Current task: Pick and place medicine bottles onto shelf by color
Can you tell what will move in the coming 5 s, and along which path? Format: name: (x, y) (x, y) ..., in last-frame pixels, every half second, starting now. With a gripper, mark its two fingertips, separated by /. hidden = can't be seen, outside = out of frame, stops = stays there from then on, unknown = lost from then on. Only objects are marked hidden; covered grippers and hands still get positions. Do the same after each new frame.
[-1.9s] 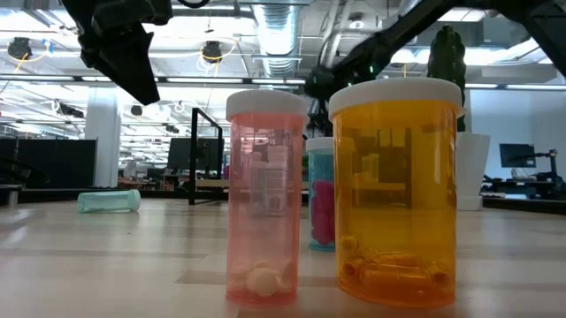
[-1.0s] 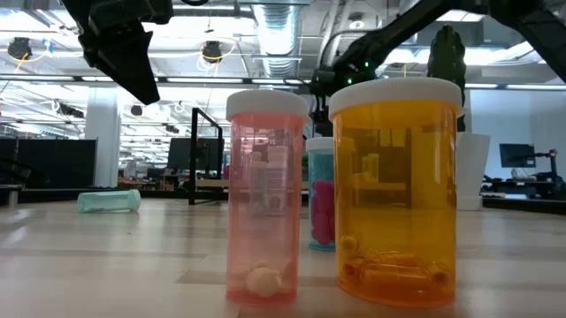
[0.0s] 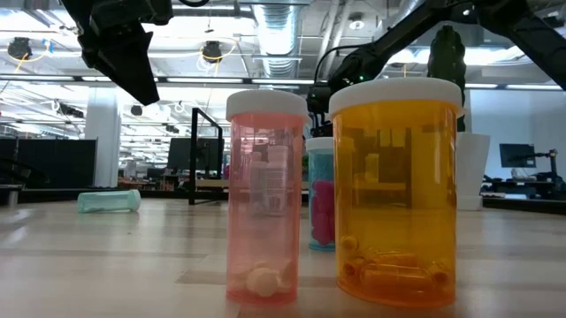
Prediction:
purple pill bottle: hidden hidden hidden (325, 65) (327, 3) hidden hidden hidden hidden hidden hidden
robot's left gripper: (150, 104)/(156, 102) (150, 104)/(155, 102) (159, 100)/(164, 97) (209, 57)/(216, 56) outside outside outside outside outside outside outside
robot's right gripper: (338, 180)/(343, 178) (329, 178)/(332, 176) (303, 131)/(308, 131) (313, 73)/(318, 76) outside outside outside outside outside outside outside

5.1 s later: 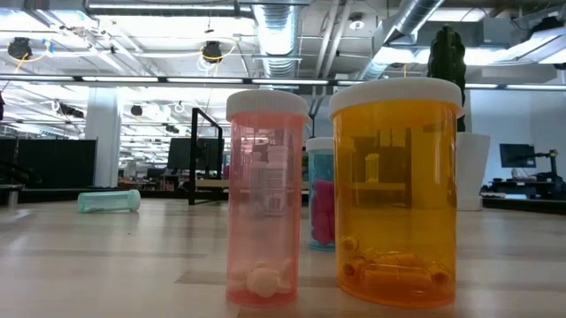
purple pill bottle: hidden hidden hidden (250, 32) (160, 84) (68, 138) (31, 162) (45, 170) (58, 179) (68, 185) (71, 185)
robot's left gripper: outside outside outside (280, 16)/(281, 7) (165, 112)/(167, 103) (54, 124)/(56, 121) (21, 153)/(16, 150) (43, 173)/(37, 171) (52, 177)/(47, 174) (67, 181)/(59, 181) (68, 181)/(59, 183)
robot's right gripper: outside outside outside outside (315, 14)/(319, 37) (314, 22)/(319, 42) (317, 25)/(321, 45) (317, 28)/(322, 48) stops

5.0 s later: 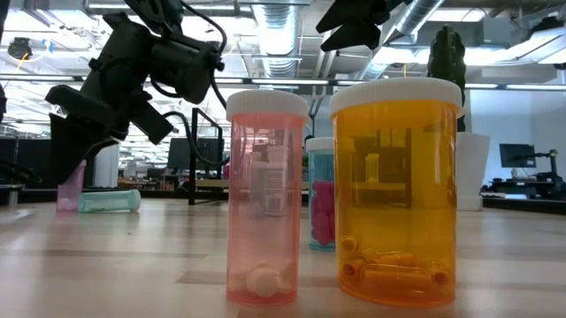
purple pill bottle: (71, 185) (72, 185) (127, 146) (195, 133) (222, 140) (235, 149) (228, 160) stops
robot's left gripper: (68, 181)/(59, 183) (67, 181)/(62, 183) (119, 141)/(116, 141) (194, 126)/(193, 124) (232, 139)/(229, 139) (238, 139)/(233, 140) (224, 154)/(218, 156) (220, 158)/(214, 159) (224, 160)/(218, 162) (226, 156)/(217, 159) (237, 125)/(232, 126)
robot's right gripper: (318, 30)/(323, 49) (319, 33)/(324, 52) (346, 63)/(351, 75) (352, 67)/(358, 78) stops

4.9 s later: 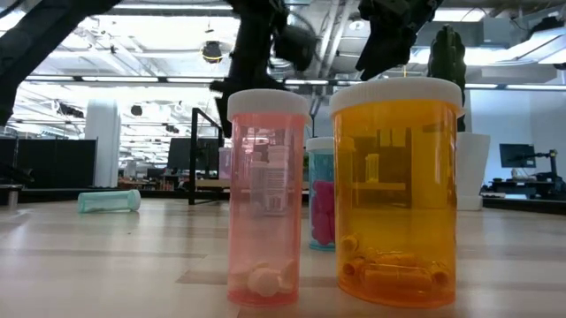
pale translucent pill bottle: (260, 189) (260, 189) (260, 189) (260, 189) (260, 189) (260, 189) (258, 183) (255, 149) (256, 144) (252, 156) (249, 160)
robot's left gripper: (234, 134)/(227, 137) (244, 100)/(241, 97) (251, 121)/(254, 117) (263, 138)/(277, 132) (251, 162)/(267, 157) (252, 183)/(265, 184) (257, 180)/(264, 180) (246, 121)/(253, 118) (255, 135)/(263, 133) (252, 143)/(260, 142) (241, 150)/(249, 150)

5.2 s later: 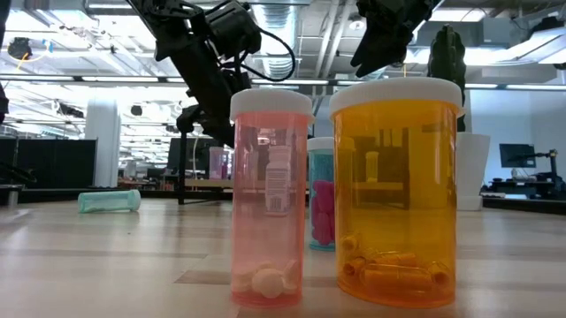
pale translucent pill bottle: (249, 162) (253, 160) (261, 158) (268, 152) (274, 148) (278, 152) (278, 155) (278, 160) hidden hidden hidden
robot's left gripper: (243, 150)/(252, 149) (257, 142)/(264, 142) (257, 153)/(263, 153) (269, 142)/(275, 142) (278, 146)/(283, 147) (276, 157)/(282, 158) (271, 159)/(277, 160) (271, 161)/(277, 161) (271, 166)/(277, 166) (271, 161)/(281, 161) (269, 131)/(279, 130)

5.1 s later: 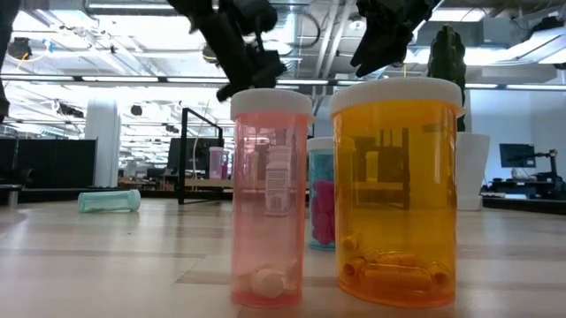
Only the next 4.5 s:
blue bottle with pink pills: hidden hidden hidden hidden hidden hidden hidden hidden (85, 146) (203, 145)
robot's left gripper: (266, 122)/(275, 121) (192, 132)/(206, 123) outside/(35, 69) outside outside outside outside outside (113, 124)/(123, 118) (210, 137)/(217, 134)

